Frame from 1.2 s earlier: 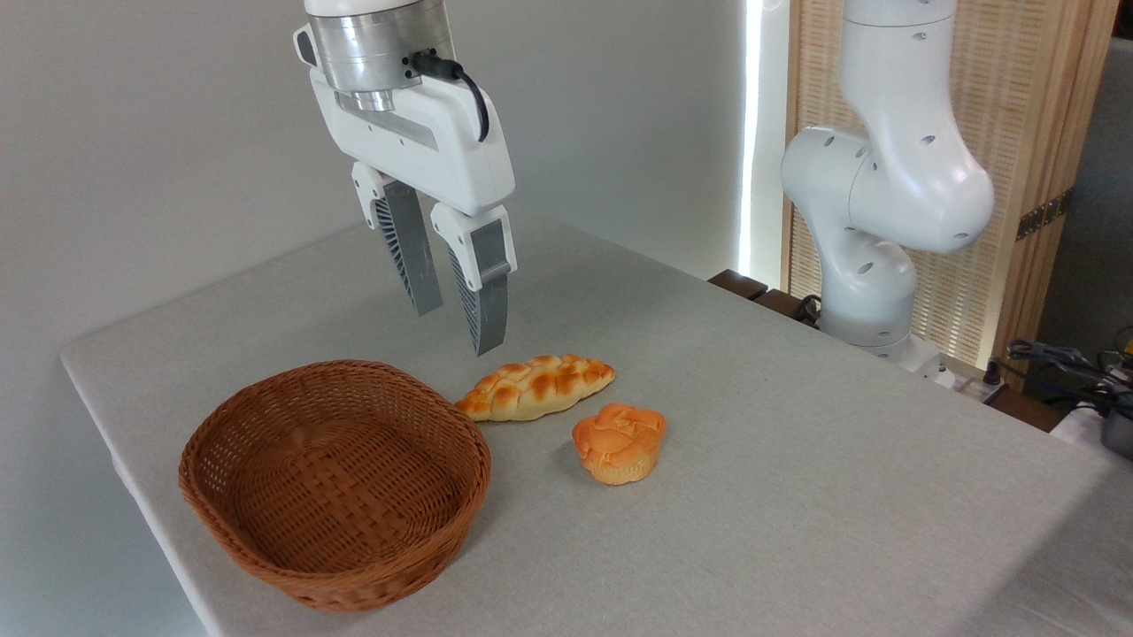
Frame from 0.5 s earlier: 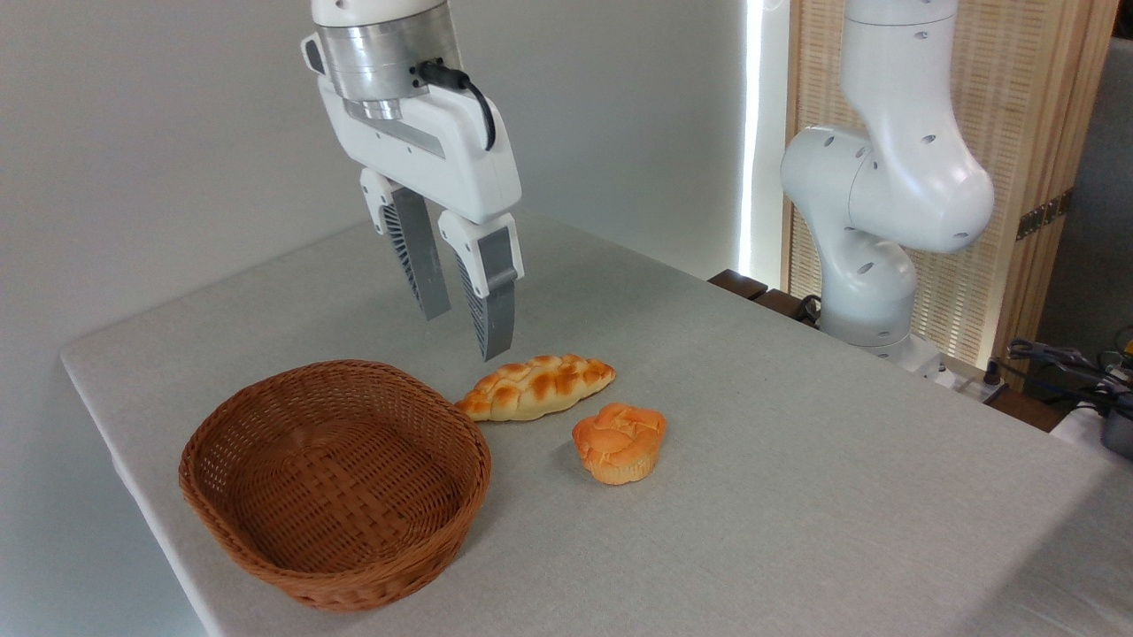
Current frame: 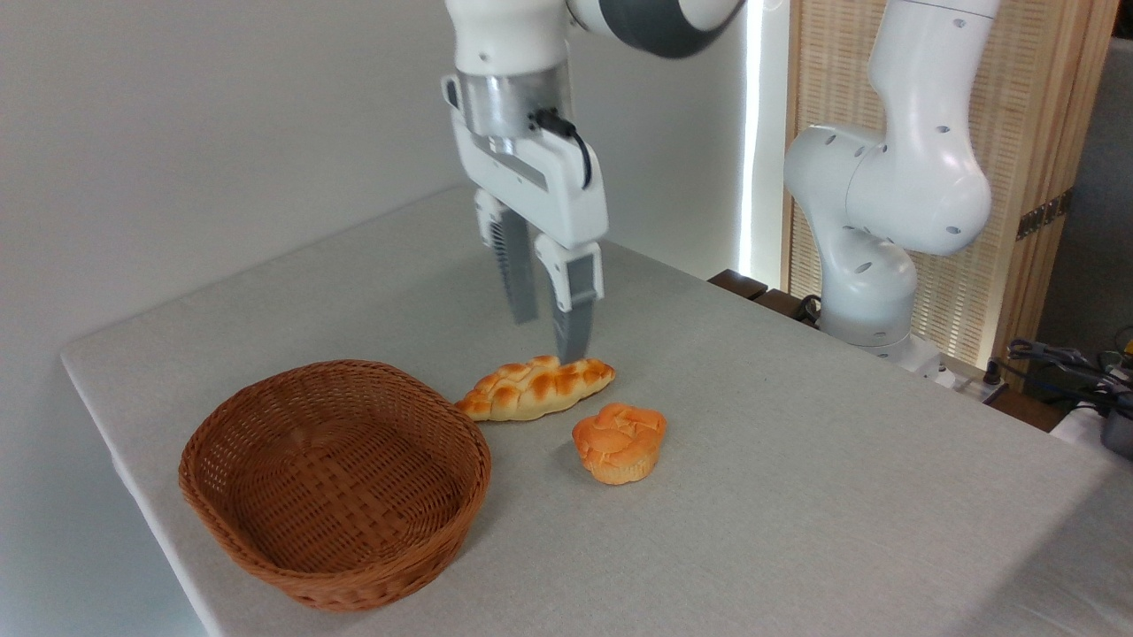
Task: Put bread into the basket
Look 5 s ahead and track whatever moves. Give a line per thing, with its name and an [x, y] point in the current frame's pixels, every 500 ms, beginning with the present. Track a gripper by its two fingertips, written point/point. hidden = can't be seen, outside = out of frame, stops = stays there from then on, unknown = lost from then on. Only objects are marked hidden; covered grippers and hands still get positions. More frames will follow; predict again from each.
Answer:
orange muffin-shaped bread: [620, 442] [620, 442] [618, 442] [617, 442] [621, 442] [508, 390] [408, 453] [380, 497] [370, 522] stops
white gripper with grey fingers: [526, 320]/[572, 361] [583, 384]/[617, 422] [603, 418]/[642, 459] [606, 427]/[641, 465] [612, 430]/[638, 456] [498, 374]/[524, 401] [401, 439]/[421, 467] [366, 444]/[389, 482] [356, 408]/[390, 455] [393, 313]/[454, 358] [411, 287]/[473, 332]

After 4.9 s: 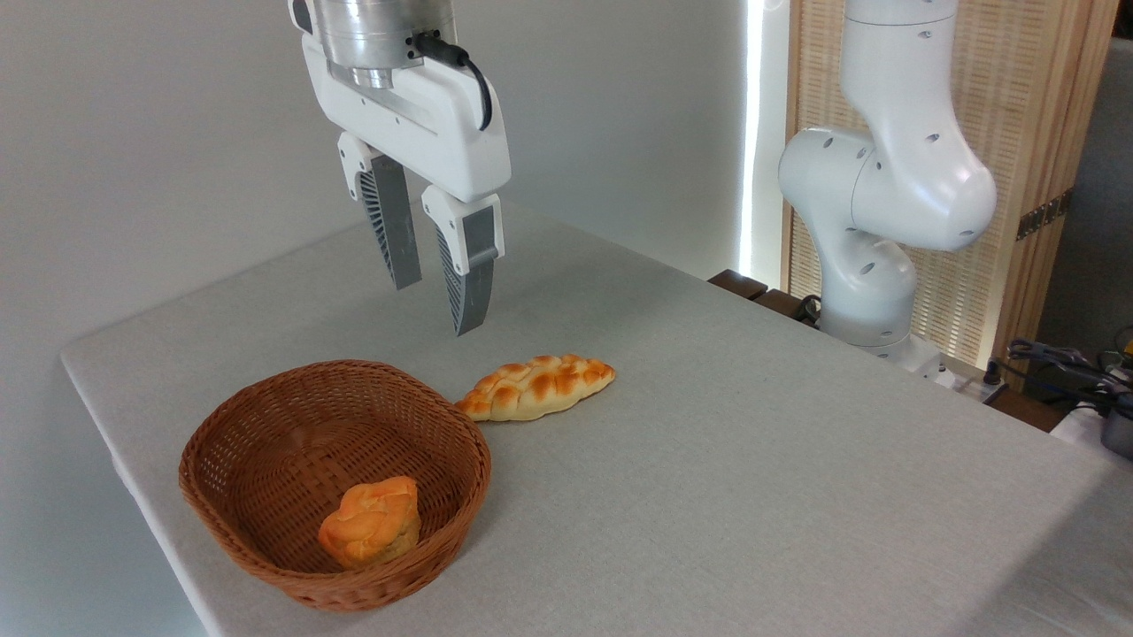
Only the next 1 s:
white gripper with grey fingers: [407, 285]/[469, 331] [425, 296]/[486, 338] [439, 304]/[499, 343]

